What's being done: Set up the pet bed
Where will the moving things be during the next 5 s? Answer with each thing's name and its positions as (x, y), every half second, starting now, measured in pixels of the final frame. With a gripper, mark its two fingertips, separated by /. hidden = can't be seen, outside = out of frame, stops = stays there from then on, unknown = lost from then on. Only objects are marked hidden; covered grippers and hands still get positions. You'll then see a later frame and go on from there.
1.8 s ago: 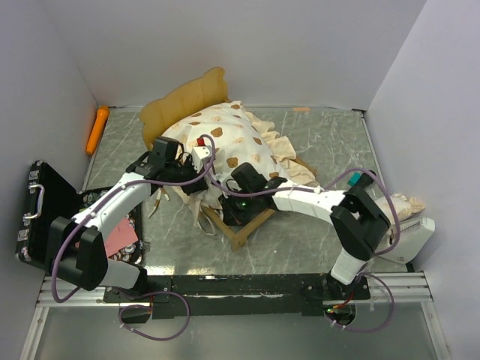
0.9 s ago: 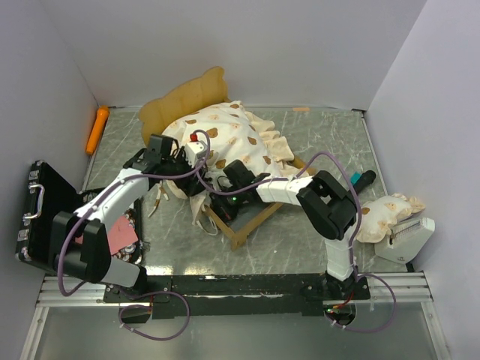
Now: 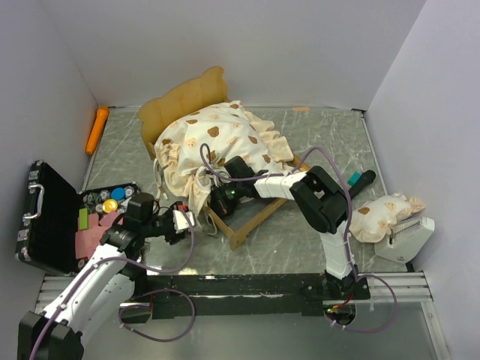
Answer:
bear-print ruffled mattress cushion: (220, 147) (220, 147) (219, 147) (218, 147) (220, 149) (221, 153) (221, 155) (222, 158) (225, 161) stops
robot's left gripper: (191, 216)/(195, 233) (204, 213)/(206, 224) (205, 218)/(206, 225) (204, 218)/(204, 218) (197, 217)/(197, 217) (192, 226)/(192, 226) (192, 233)/(192, 233) (192, 225)/(193, 231) (195, 225)/(196, 232) (193, 218)/(195, 230) (185, 211)/(189, 221)
robot's right gripper: (210, 220)/(210, 220) (208, 219)/(208, 219) (204, 215)/(204, 215) (204, 214)/(204, 214) (211, 212)/(218, 209) (231, 220)/(239, 212) (247, 202)/(259, 186) (265, 190)/(269, 186) (276, 189)/(277, 188) (273, 196)/(287, 188) (241, 216)/(253, 204)

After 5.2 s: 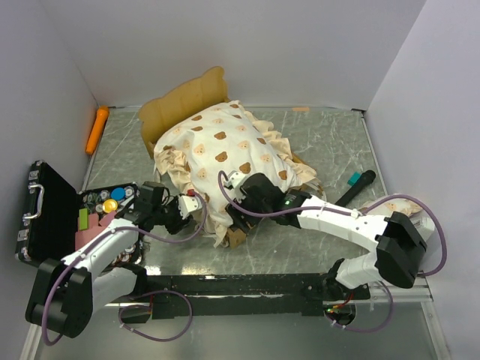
robot's left gripper: (187, 213)/(191, 225) (197, 225)/(199, 238) (203, 234)/(202, 243) (199, 232)/(199, 232) (197, 224)/(196, 236) (204, 213)/(201, 229) (199, 219)/(199, 219) (192, 215)/(192, 215) (189, 211)/(189, 211) stops
robot's right gripper: (235, 224)/(246, 210) (235, 222)/(246, 207) (237, 226)/(247, 210) (237, 238)/(244, 221) (232, 260)/(230, 241) (239, 258)/(237, 238) (240, 258)/(239, 238) (237, 261)/(235, 243) (216, 264)/(211, 246) (219, 252)/(212, 236) (225, 237)/(223, 233)

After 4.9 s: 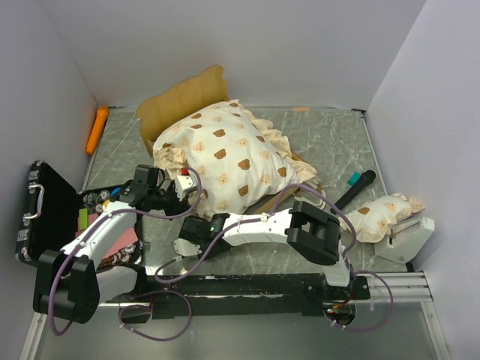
robot's left gripper: (191, 209)/(191, 209) (194, 211)/(194, 211) (191, 220)/(191, 220) (203, 239)/(203, 239) (210, 220)/(210, 220) (218, 208)/(218, 208) (215, 198)/(216, 201) (213, 261)/(203, 279) (215, 258)/(211, 271) (210, 243)/(210, 243) (217, 208)/(217, 208)
robot's right gripper: (223, 244)/(218, 231) (227, 241)/(227, 241) (223, 230)/(223, 230) (210, 218)/(210, 218) (218, 219)/(218, 219) (220, 220)/(220, 220) (220, 218)/(220, 218) (222, 217)/(222, 217) stops

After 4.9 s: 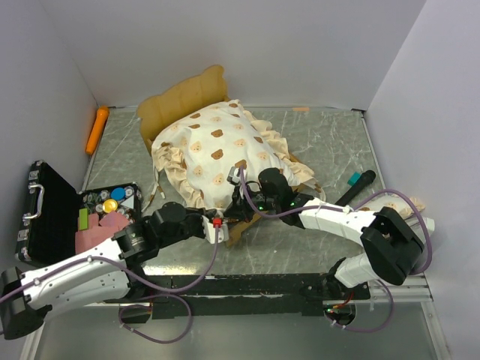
robot's left gripper: (216, 210)/(216, 210) (227, 196)/(227, 196) (231, 208)/(231, 208) (225, 216)/(225, 216) (229, 211)/(229, 211) (231, 212)/(231, 212) (231, 214)/(231, 214) (230, 216)/(230, 216) (232, 222)/(232, 222) (237, 220)/(237, 220) (238, 221)/(238, 221)
robot's right gripper: (223, 214)/(223, 214) (223, 216)/(223, 216) (224, 214)/(224, 214) (228, 206)/(228, 206) (225, 203)/(225, 203) (227, 202)/(231, 195) (236, 203)/(246, 190) (236, 206)/(247, 191) (235, 211)/(244, 196) (232, 210)/(241, 196) (235, 211)/(245, 198)

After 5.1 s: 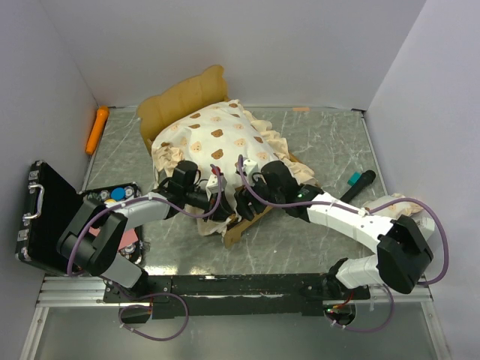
robot's left gripper: (238, 221)/(238, 221) (238, 220)/(238, 220) (238, 221)/(238, 221) (237, 221)/(237, 221) (237, 219)/(236, 222) (226, 203)/(227, 213) (213, 215)/(214, 228) (213, 225)/(213, 230) (209, 223)/(209, 223) (189, 202)/(189, 202) (208, 218)/(209, 235)
robot's right gripper: (235, 211)/(246, 198) (242, 210)/(254, 196) (240, 223)/(245, 215) (236, 219)/(238, 216) (238, 216)/(238, 216) (240, 215)/(240, 215) (238, 215)/(238, 215) (238, 215)/(238, 215) (238, 215)/(238, 215) (238, 222)/(238, 222) (235, 223)/(235, 223)

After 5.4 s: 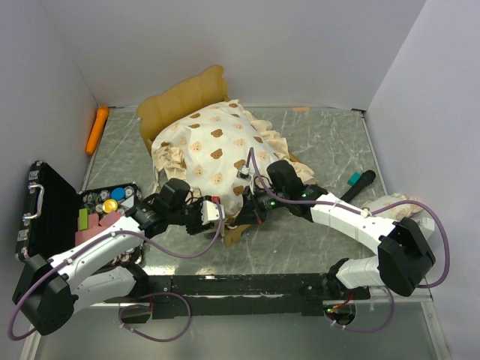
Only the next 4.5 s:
robot's left gripper: (213, 214)/(214, 227) (216, 215)/(216, 222) (213, 222)/(213, 223) (209, 225)/(209, 234) (210, 228)/(211, 236) (213, 231)/(213, 231) (203, 218)/(203, 218) (176, 222)/(176, 222) (163, 210)/(163, 210) (164, 203)/(164, 203)
robot's right gripper: (234, 222)/(234, 222) (235, 224)/(235, 224) (235, 224)/(235, 224) (236, 226)/(236, 226) (236, 226)/(236, 226) (235, 225)/(235, 225) (235, 227)/(235, 227) (234, 252)/(234, 252) (247, 263)/(247, 263) (252, 261)/(252, 261)

